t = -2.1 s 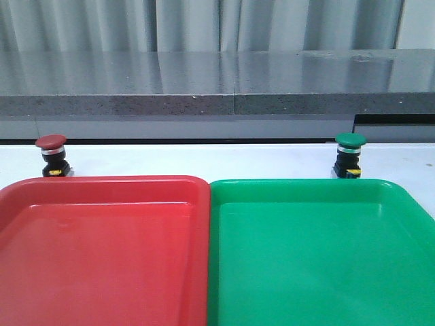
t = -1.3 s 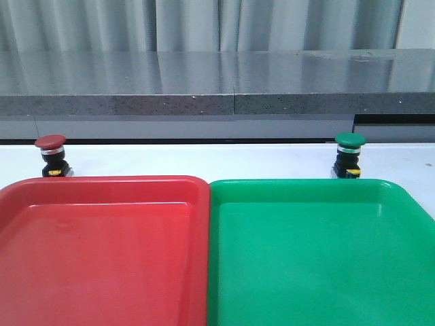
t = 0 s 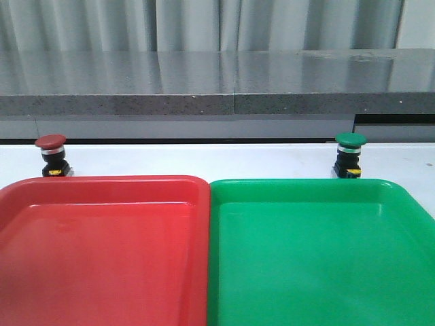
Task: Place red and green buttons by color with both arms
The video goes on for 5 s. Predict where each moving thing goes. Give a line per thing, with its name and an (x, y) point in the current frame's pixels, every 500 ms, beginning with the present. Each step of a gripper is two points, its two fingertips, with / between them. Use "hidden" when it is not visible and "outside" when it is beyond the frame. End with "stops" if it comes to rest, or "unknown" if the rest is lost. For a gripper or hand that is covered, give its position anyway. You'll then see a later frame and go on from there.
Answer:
red push button: (54, 160) (54, 160) (54, 160) (54, 160) (53, 160) (54, 108) (81, 158) (95, 180) (96, 198) stops
left gripper: outside outside (18, 135)/(83, 130) (23, 152)/(81, 148) (34, 150)/(69, 149) (33, 94)/(69, 89) (59, 141)/(98, 135) (73, 164)/(111, 159) (74, 181)/(112, 177) (43, 130)/(86, 125) (9, 75)/(58, 69)

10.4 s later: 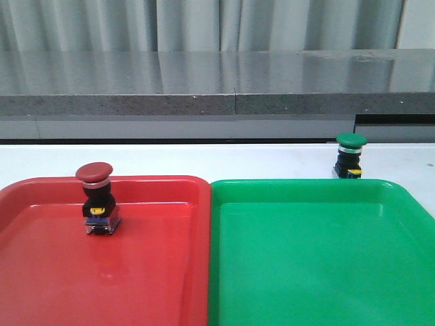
green push button: (349, 161) (349, 161) (349, 161) (349, 161) (349, 161) (349, 161) (350, 161) (353, 144) (359, 114) (354, 128) (329, 174)
right gripper: outside outside outside outside (411, 45)/(434, 45) (335, 102)/(385, 101) (332, 149)/(372, 149) (339, 139)/(368, 138) (344, 105)/(377, 105) (338, 118)/(375, 119) (313, 165)/(349, 166)

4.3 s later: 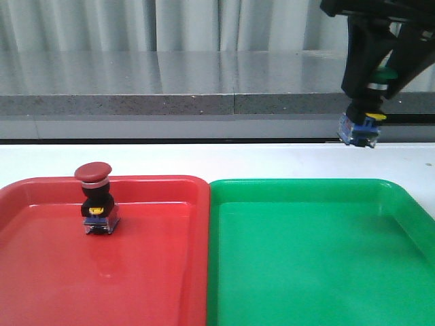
green push button: (366, 107) (336, 158) (325, 189) (323, 198) stops
right gripper: (350, 96)/(387, 98) (321, 149)/(357, 150) (309, 181)/(345, 182) (305, 191)/(341, 190) (303, 147)/(351, 147) (302, 92)/(364, 92) outside outside outside outside outside

